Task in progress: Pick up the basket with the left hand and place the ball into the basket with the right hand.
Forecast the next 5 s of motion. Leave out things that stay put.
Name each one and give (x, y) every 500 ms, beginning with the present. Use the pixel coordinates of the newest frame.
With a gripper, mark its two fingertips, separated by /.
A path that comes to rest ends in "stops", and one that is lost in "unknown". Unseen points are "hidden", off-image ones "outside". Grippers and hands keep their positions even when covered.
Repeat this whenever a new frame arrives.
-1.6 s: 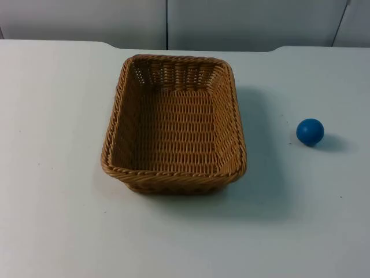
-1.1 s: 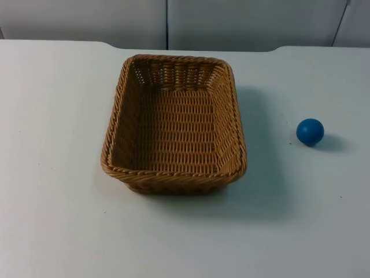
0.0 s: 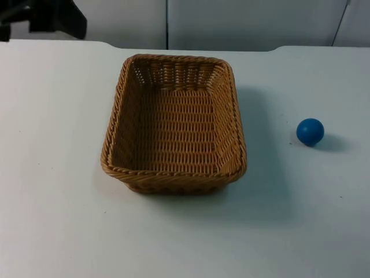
brown wicker basket: (175, 125) (175, 125) (175, 125) (175, 125) (174, 124) (174, 122) (179, 118) (181, 73) (190, 46) stops
left gripper: (6, 42)/(83, 39) (35, 68)/(106, 70) (64, 95)/(129, 100) (91, 117)/(145, 124) (106, 121)/(137, 126) (119, 123)/(131, 125) (125, 112)/(137, 114) (120, 75)/(134, 75) (127, 54)/(140, 53) stops

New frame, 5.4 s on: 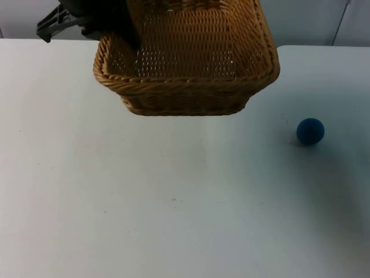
brown wicker basket: (185, 45) (178, 55) (174, 61) stops
blue ball: (310, 132) (310, 132) (310, 132) (310, 132) (310, 132) (311, 132) (313, 131) (315, 108) (321, 52) hidden hidden
left gripper: (124, 50)/(138, 49) (118, 56)/(131, 56) (114, 60)/(127, 60) stops
right gripper: outside outside (294, 119)/(353, 117) (287, 127)/(344, 124) (284, 130)/(339, 126) (290, 136)/(335, 133) (297, 137)/(327, 134) (298, 116)/(329, 114) (302, 61)/(337, 58) outside outside

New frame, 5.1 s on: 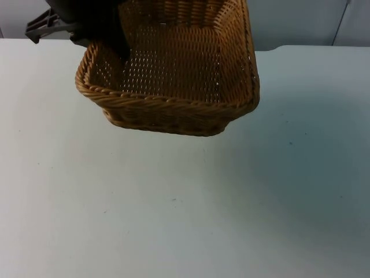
blue ball: hidden (209, 5) (202, 30) (193, 61) (212, 67) (212, 67) (212, 68) (212, 69) (210, 70) (211, 74) (218, 62)
left gripper: (113, 60)/(126, 60) (113, 59)/(127, 59) (113, 58)/(127, 58) (113, 58)/(127, 58) (113, 58)/(127, 58) (113, 58)/(127, 58) (113, 59)/(127, 59) (113, 60)/(127, 60) (112, 59)/(125, 59) (113, 61)/(126, 61) (118, 55)/(132, 54)
right gripper: outside (186, 17)/(226, 5) (179, 31)/(221, 16) (169, 47)/(215, 31) (158, 50)/(225, 25) (160, 42)/(228, 18) outside outside outside outside outside

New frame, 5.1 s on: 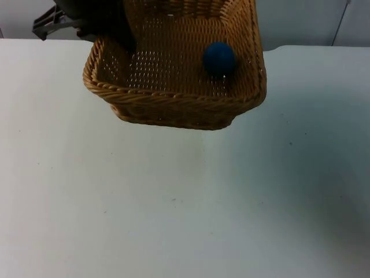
brown wicker basket: (179, 56) (176, 73) (172, 99) (171, 116) (174, 126) (176, 131) (176, 133) (176, 136) stops
blue ball: (219, 58) (213, 79) (205, 108) (203, 123) (207, 133) (210, 139) (210, 141) (210, 144) stops
left gripper: (120, 53)/(133, 53) (119, 75)/(132, 75) (118, 105)/(130, 104) (117, 121)/(129, 120) (121, 128)/(133, 128) (123, 132)/(135, 133) (123, 134)/(135, 135) (122, 136)/(134, 138) (122, 137)/(135, 139) (115, 130)/(134, 133) (82, 101)/(125, 104)

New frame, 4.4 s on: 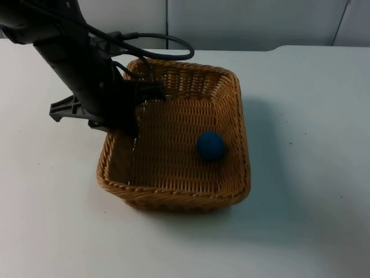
left gripper: (122, 136)/(135, 138) (88, 107)/(127, 110) (55, 78)/(118, 81) (36, 29)/(109, 26) (29, 26)/(109, 20) outside outside outside outside outside outside

